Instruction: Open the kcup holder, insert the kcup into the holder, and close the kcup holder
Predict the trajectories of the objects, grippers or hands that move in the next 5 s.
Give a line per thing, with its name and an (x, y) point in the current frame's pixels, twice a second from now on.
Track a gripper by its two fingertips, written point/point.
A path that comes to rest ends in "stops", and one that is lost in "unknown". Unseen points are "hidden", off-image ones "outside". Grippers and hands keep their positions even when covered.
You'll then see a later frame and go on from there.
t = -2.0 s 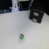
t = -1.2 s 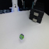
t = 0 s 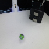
black k-cup holder drawer with silver handle: (37, 13) (37, 13) (37, 13) (37, 13) (37, 13) (37, 13) (37, 13) (37, 14) (36, 14) (36, 15) (36, 17)
robot gripper: (32, 6)/(40, 8) (34, 9)/(41, 11) (34, 11)/(40, 14) (33, 14)/(39, 16) (33, 15)/(39, 17) (33, 15)/(38, 17) (34, 15)/(38, 17) (34, 15)/(38, 17) (33, 17)/(38, 19) (32, 19)/(37, 21) (32, 21)/(37, 23)

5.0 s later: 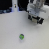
black k-cup holder drawer with silver handle: (36, 17) (35, 18) (35, 18) (35, 19) stops
robot gripper: (31, 21)/(37, 23) (30, 23)/(37, 27) (28, 24)/(35, 29) (26, 25)/(34, 32) (24, 27)/(30, 36) (22, 29)/(26, 40) (21, 34)/(24, 45) (21, 35)/(23, 46) (21, 35)/(22, 44) (21, 36)/(22, 44) (21, 36)/(22, 44)

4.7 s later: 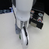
white k-cup with green lid: (22, 38) (22, 38) (22, 37) (27, 31) (32, 24) (36, 18) (39, 12) (42, 9) (43, 8) (42, 8) (41, 9)
robot gripper: (21, 36)/(22, 44) (21, 36)/(22, 44) (22, 36)/(23, 42) (26, 29)/(28, 35) (30, 21)/(33, 27) (34, 15)/(38, 20) (37, 10)/(42, 14) (39, 7)/(44, 10) (40, 7)/(45, 9) (39, 7)/(44, 9) (38, 8)/(43, 10)

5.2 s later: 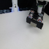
white k-cup with green lid: (40, 9) (39, 10) (38, 11) (37, 12) (37, 12) (37, 14) (37, 14) (36, 14) (36, 15) (36, 16) (36, 16)
robot gripper: (38, 8)/(42, 10) (37, 9)/(41, 11) (36, 10)/(40, 12) (35, 11)/(39, 13) (35, 11)/(39, 14) (35, 13)/(39, 15) (34, 13)/(39, 15) (34, 13)/(38, 15) (34, 14)/(38, 17) (33, 14)/(40, 16) (33, 13)/(41, 15)

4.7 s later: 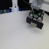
black k-cup holder drawer with silver handle: (35, 19) (35, 19) (35, 19) (35, 19) (35, 19) (35, 19) (35, 19) (35, 18) (36, 17) (36, 15) (37, 14)
robot gripper: (33, 14)/(41, 16) (33, 12)/(41, 14) (32, 15)/(41, 17) (31, 19)/(40, 21) (30, 23)/(39, 25) (30, 25)/(39, 26) (30, 27)/(38, 27) (31, 26)/(38, 25) (33, 23)/(40, 22) (35, 20)/(41, 19) (37, 18)/(41, 16)

